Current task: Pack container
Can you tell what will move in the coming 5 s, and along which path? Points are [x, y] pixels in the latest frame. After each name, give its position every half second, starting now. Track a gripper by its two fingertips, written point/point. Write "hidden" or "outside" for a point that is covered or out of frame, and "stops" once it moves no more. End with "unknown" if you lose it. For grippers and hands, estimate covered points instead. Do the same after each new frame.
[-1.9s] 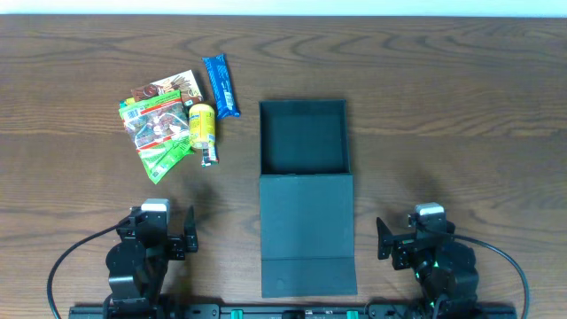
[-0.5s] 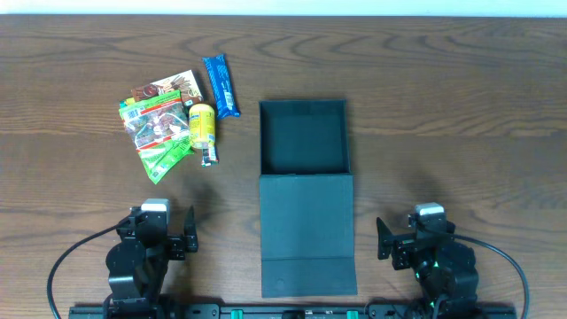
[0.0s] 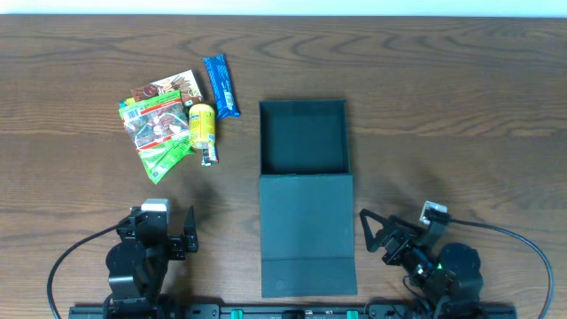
dark green box with hinged lid: [307, 197] [307, 197] [307, 197] [307, 197] [286, 183] [271, 166] [283, 152] [318, 152] [353, 152] [344, 113] [313, 92]
robot's right gripper: [363, 213]/[388, 219] [348, 206]/[375, 201] [318, 118]/[360, 102] [288, 101]/[314, 74] [299, 108]/[308, 94] [333, 92]/[334, 91] [340, 97]/[341, 97] [374, 113]/[374, 113] [437, 109]/[437, 109] [434, 122]/[434, 122] [370, 124]/[373, 127]

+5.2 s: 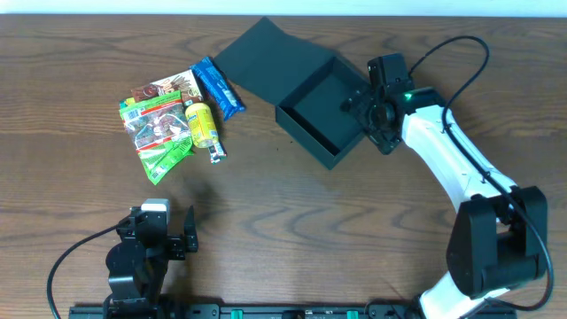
dark green box with hinged lid: [298, 91] [298, 91] [298, 91] [308, 90] [317, 85] [302, 92] [287, 98] stops
robot's left gripper: [147, 207]/[191, 209] [147, 207]/[191, 209] [147, 207]/[191, 209] [147, 207]/[191, 209] [147, 207]/[191, 209] [147, 207]/[191, 209] [147, 207]/[191, 209] [147, 207]/[191, 209] [155, 203]/[198, 207] [179, 196]/[214, 201] [125, 155]/[172, 146]
robot's right gripper: [350, 108]/[377, 139] [354, 75]/[394, 53] [359, 102]/[387, 78] [374, 104]/[374, 104] [366, 124]/[366, 124] [330, 142]/[330, 142] [317, 156]/[340, 157] [308, 81]/[354, 80] [306, 93]/[351, 84] [300, 99]/[344, 86] [298, 90]/[340, 67]

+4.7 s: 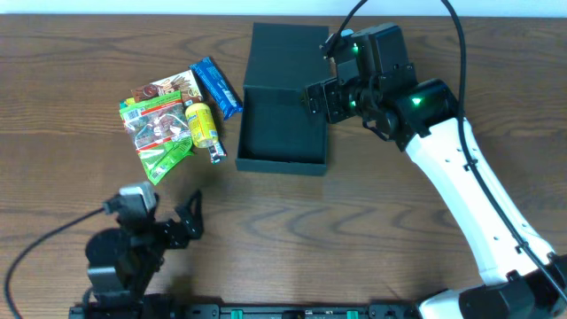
green candy bag: [159, 134] [159, 134] [159, 134] [159, 134] [159, 134] [162, 133] [163, 133] [165, 128] [157, 111] [209, 101] [254, 107]
thin green and silver snack bar: [211, 138] [211, 138] [211, 138] [211, 138] [211, 138] [211, 138] [211, 138] [211, 138] [211, 138] [224, 137] [224, 137]
robot's left gripper: [158, 195]/[198, 192] [132, 147]/[178, 139] [107, 176]/[145, 159] [108, 170]/[139, 158] [123, 153]/[149, 146] [141, 129]/[169, 127] [149, 129]/[166, 126] [155, 117]/[158, 116] [145, 96]/[146, 96] [204, 85]/[204, 85] [264, 92]/[264, 92]
robot's right gripper: [300, 99]/[343, 84] [304, 86]/[346, 63] [314, 78]/[357, 56] [332, 60]/[377, 41] [335, 47]/[382, 28] [335, 46]/[382, 30] [335, 45]/[382, 30] [335, 48]/[382, 33] [335, 48]/[382, 33] [355, 41]/[403, 30] [374, 49]/[421, 44]

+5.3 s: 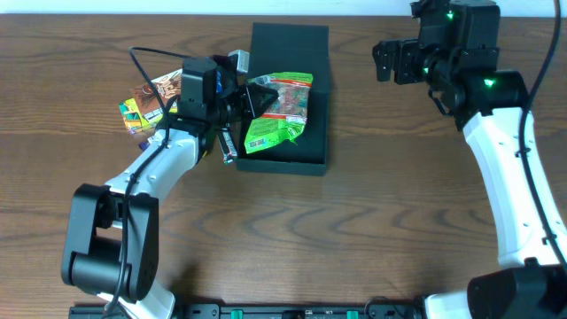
green candy bag: [277, 111] [283, 118] [283, 118] [280, 120] [277, 123] [273, 126] stops
robot's left gripper: [276, 92]/[277, 92] [264, 84]/[291, 81] [226, 71]/[227, 71] [199, 83]/[200, 82] [199, 83]/[200, 82] [199, 83]/[200, 82] [205, 96]/[206, 96] [232, 116]/[232, 116] [242, 120]/[242, 120] stops
robot's right gripper: [375, 50]/[421, 45] [374, 61]/[420, 56] [354, 68]/[354, 68] [285, 105]/[285, 105] [261, 116]/[261, 116] [263, 131]/[263, 131] [303, 121]/[303, 121] [313, 124]/[313, 124] [299, 118]/[299, 118] [315, 129]/[315, 129] [302, 122]/[302, 122]

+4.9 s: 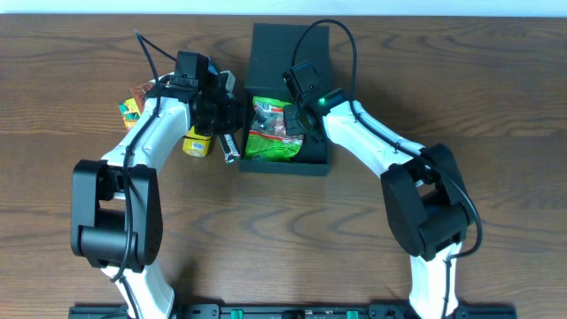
robot's left gripper: [242, 123]/[242, 123] [242, 123]/[242, 123] [242, 123]/[242, 123] [230, 109]/[231, 109] [202, 89]/[235, 73] [212, 98]/[241, 76] [215, 96]/[244, 75] [213, 102]/[242, 81] [220, 102]/[235, 91] [221, 101]/[233, 93] [213, 83]/[226, 76]
robot's right gripper: [300, 121]/[300, 121] [309, 129]/[309, 129] [299, 123]/[299, 123] [301, 96]/[305, 95] [300, 83]/[346, 76] [310, 83]/[356, 77] [313, 88]/[358, 83] [315, 94]/[360, 88] [315, 95]/[360, 89] [318, 94]/[363, 89] [341, 86]/[387, 85]

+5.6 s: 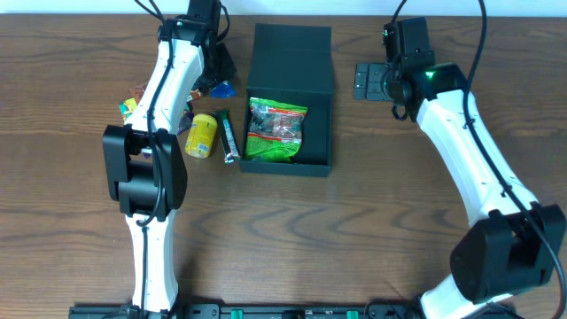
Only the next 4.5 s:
blue cookie packet: [213, 72] [218, 82] [224, 93] [224, 93] [225, 95] [226, 85] [227, 74] [296, 99] [313, 127] [315, 132]
robot's left gripper: [211, 80]/[223, 75] [213, 88]/[224, 83] [209, 94]/[231, 86] [210, 93]/[239, 84] [216, 104]/[238, 98] [221, 101]/[234, 97] [225, 77]/[239, 75] [287, 101]/[303, 103] [308, 126]/[323, 128] [311, 134]/[326, 135]
robot's right gripper: [362, 80]/[408, 83] [362, 80]/[407, 83] [362, 80]/[407, 83] [360, 82]/[406, 85] [360, 83]/[406, 85] [360, 83]/[406, 85] [378, 80]/[423, 86] [400, 77]/[444, 87] stops

